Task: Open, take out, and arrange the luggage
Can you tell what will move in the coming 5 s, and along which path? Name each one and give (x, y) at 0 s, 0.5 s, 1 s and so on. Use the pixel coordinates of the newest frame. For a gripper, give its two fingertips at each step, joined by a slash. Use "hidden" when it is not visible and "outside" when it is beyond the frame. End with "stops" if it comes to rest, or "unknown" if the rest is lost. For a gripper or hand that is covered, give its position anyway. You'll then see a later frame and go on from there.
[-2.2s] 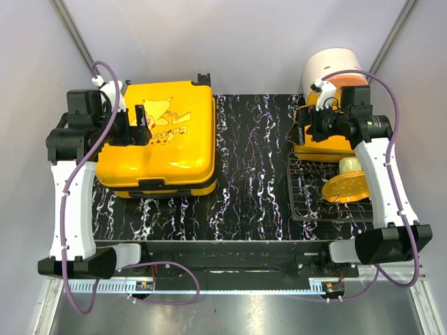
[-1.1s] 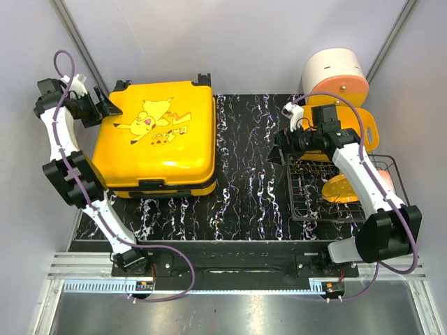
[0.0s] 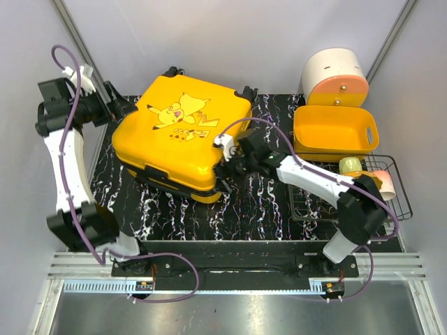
yellow Pikachu suitcase: (183, 136) (173, 133) (173, 133) (173, 133) (173, 133) (171, 134) (164, 137) stops
robot's left gripper: (118, 116)/(135, 108) (121, 156)/(133, 138) (120, 184)/(127, 167) (124, 193)/(129, 181) (136, 188)/(141, 177) (138, 183)/(140, 180) (115, 184)/(118, 182) stops
robot's right gripper: (213, 190)/(224, 177) (214, 164)/(228, 152) (246, 155)/(257, 148) (241, 153)/(252, 144) (240, 153)/(253, 143) (242, 157)/(254, 146) (242, 163)/(250, 153) (225, 168)/(232, 159) (220, 161)/(226, 154) (219, 158)/(222, 155) (225, 154)/(225, 154)

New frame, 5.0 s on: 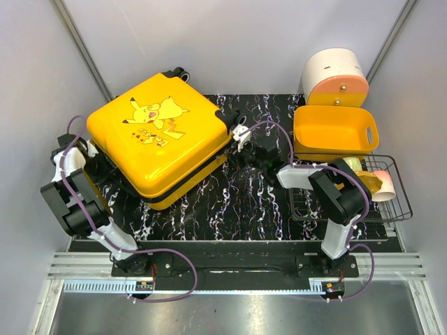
yellow Pikachu suitcase: (162, 138) (167, 133) (170, 130) (171, 129) (171, 128) (172, 128) (174, 129) (175, 129) (175, 128) (177, 126) (184, 123)
robot's left gripper: (118, 183)/(120, 181) (121, 177)/(123, 175) (123, 163)/(125, 162) (123, 159)/(125, 157) (123, 158)/(125, 156) (105, 158)/(120, 144) (100, 142)/(114, 129) (115, 172)/(132, 162) (130, 187)/(146, 177) (129, 174)/(139, 165) (117, 148)/(130, 137)
robot's right gripper: (226, 154)/(226, 154) (236, 144)/(236, 144) (241, 136)/(241, 136) (234, 128)/(234, 128) (227, 121)/(227, 121) (237, 128)/(248, 123) (253, 123)/(269, 117) (253, 110)/(264, 91) (239, 137)/(242, 120) (238, 154)/(238, 143) (214, 179)/(220, 168)

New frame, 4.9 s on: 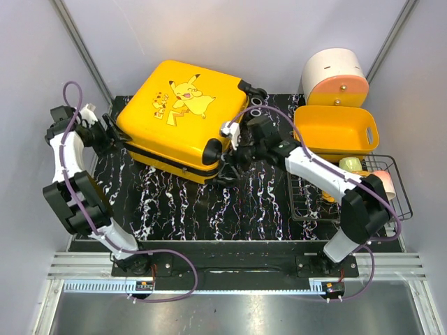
yellow Pikachu suitcase: (184, 122) (182, 125) (182, 125) (182, 125) (182, 125) (182, 125) (182, 125) (182, 125) (181, 125) (175, 123) (168, 121)
robot's left gripper: (119, 150)/(131, 140) (112, 139)/(128, 130) (134, 131)/(152, 133) (138, 132)/(156, 136) (140, 132)/(157, 136) (155, 133)/(172, 142) (197, 144)/(204, 168) (222, 156)/(218, 182) (215, 165)/(209, 183) (186, 167)/(181, 186) (172, 169)/(167, 189)
robot's right gripper: (220, 176)/(225, 165) (196, 179)/(204, 163) (227, 172)/(236, 157) (218, 169)/(226, 158) (212, 166)/(213, 165) (222, 159)/(222, 159) (226, 153)/(226, 153) (226, 153)/(226, 153) (230, 148)/(230, 148) (233, 138)/(233, 138) (245, 122)/(245, 122)

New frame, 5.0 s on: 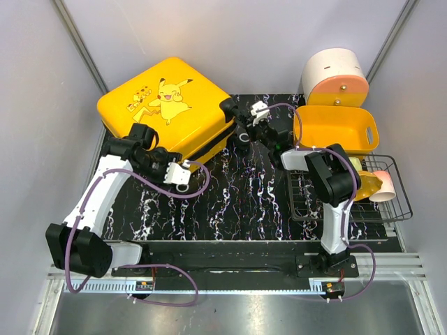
yellow Pikachu suitcase: (168, 121) (165, 120) (164, 120) (163, 120) (163, 120) (165, 121) (167, 125) (174, 128) (182, 131) (181, 131) (177, 130)
robot's left gripper: (172, 169)/(167, 190) (169, 168)/(163, 188) (168, 168)/(162, 188) (154, 135)/(163, 160) (121, 138)/(145, 139) (115, 162)/(135, 150) (111, 162)/(129, 148) (121, 142)/(134, 130) (121, 107)/(138, 102) (122, 154)/(143, 155) (118, 147)/(136, 143)
robot's right gripper: (245, 123)/(245, 123) (237, 112)/(237, 112) (229, 106)/(229, 106) (249, 97)/(263, 90) (235, 89)/(250, 77) (228, 130)/(240, 119) (230, 131)/(238, 126) (226, 167)/(235, 163) (229, 170)/(241, 158) (244, 158)/(250, 151) (215, 176)/(219, 169)

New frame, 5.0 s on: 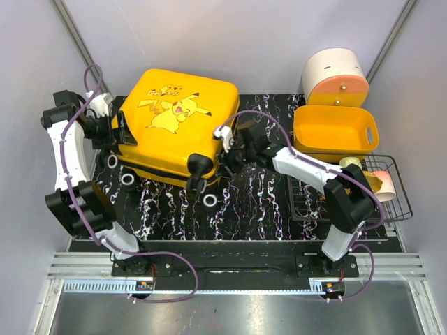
robot's left gripper: (118, 148)/(137, 144) (117, 137)/(137, 134) (124, 142)/(143, 138) (122, 142)/(141, 137) stops
robot's right gripper: (215, 176)/(219, 169) (221, 168)/(231, 158) (212, 177)/(224, 166) (237, 146)/(248, 142) (215, 170)/(227, 162) (214, 171)/(223, 165) (232, 152)/(240, 148) (212, 172)/(222, 165) (210, 178)/(220, 170) (221, 167)/(221, 167) (219, 177)/(228, 166)

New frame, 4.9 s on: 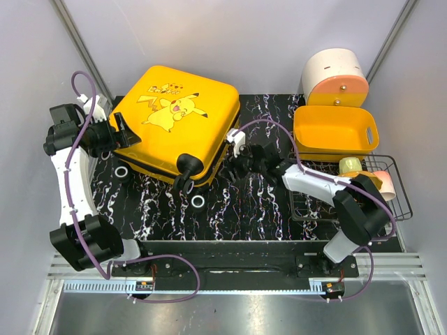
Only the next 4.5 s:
robot's left gripper: (121, 144)/(139, 140) (122, 144)/(140, 140) (122, 144)/(140, 140) (122, 144)/(140, 140) (122, 144)/(140, 140) (121, 145)/(138, 140) (121, 144)/(138, 139) (122, 141)/(138, 138) (122, 142)/(139, 139) (128, 133)/(144, 130)
robot's right gripper: (219, 174)/(228, 164) (212, 177)/(219, 169) (213, 171)/(216, 168) (211, 172)/(218, 166) (215, 166)/(216, 165) (232, 145)/(232, 145) (226, 162)/(234, 152) (220, 168)/(224, 159) (213, 169)/(216, 163) (209, 165)/(210, 164)

